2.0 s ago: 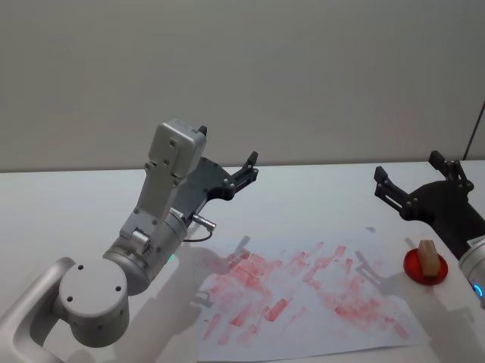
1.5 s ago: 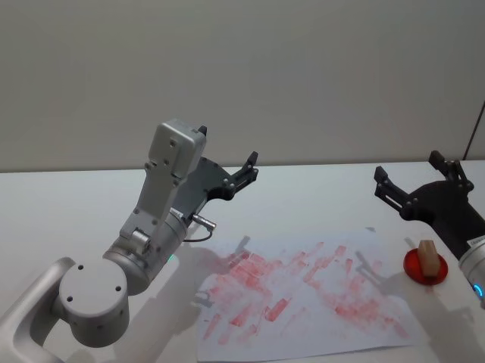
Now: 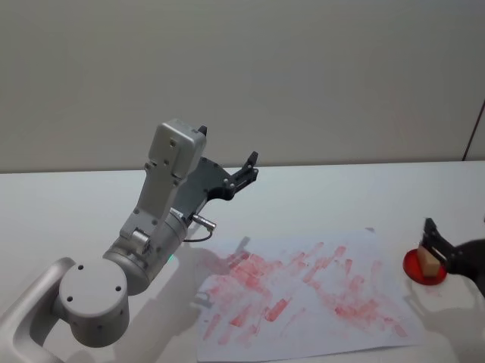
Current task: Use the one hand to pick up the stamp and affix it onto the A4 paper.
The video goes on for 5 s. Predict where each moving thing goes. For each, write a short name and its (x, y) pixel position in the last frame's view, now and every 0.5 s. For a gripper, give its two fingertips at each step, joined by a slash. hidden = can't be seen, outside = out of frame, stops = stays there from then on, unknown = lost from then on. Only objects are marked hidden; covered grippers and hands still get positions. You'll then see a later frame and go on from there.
wooden stamp: (428, 258) (428, 258) (428, 258) (428, 258) (428, 258) (421, 260) (415, 254) (390, 240) (354, 237) (335, 254) (315, 270)
robot's right gripper: (427, 225)/(483, 217) (433, 236)/outside (417, 245)/(467, 237) (401, 258)/(449, 250) (402, 260)/(434, 254) (412, 260)/(423, 258) (407, 255)/(418, 252) (382, 242)/(392, 237) (347, 241)/(355, 234) (308, 258)/(315, 250) (296, 283)/(302, 275)

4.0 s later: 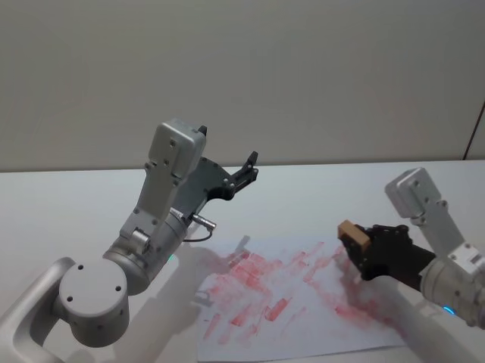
wooden stamp: (354, 237) (335, 254) (315, 270) (301, 280) (307, 262) (328, 249) (372, 244) (419, 242) (452, 257) (439, 256) (428, 257)
robot's right gripper: (347, 241)/(355, 234) (308, 258)/(315, 250) (296, 283)/(302, 275) (295, 292)/(300, 283) (296, 277)/(302, 268) (316, 246)/(323, 237) (357, 236)/(366, 229) (409, 242)/(420, 237) (444, 259)/(455, 255) (430, 258)/(441, 254) (419, 257)/(429, 253)

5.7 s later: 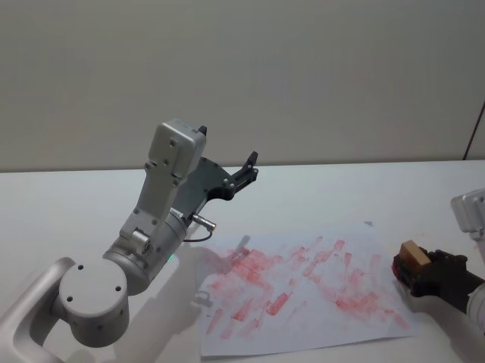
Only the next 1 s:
wooden stamp: (414, 258) (398, 260) (391, 262)
round red ink pad: (414, 268) (402, 266) (397, 266)
robot's right gripper: (399, 262)/(415, 255) (386, 267)/(422, 251) (383, 269)/(424, 250)

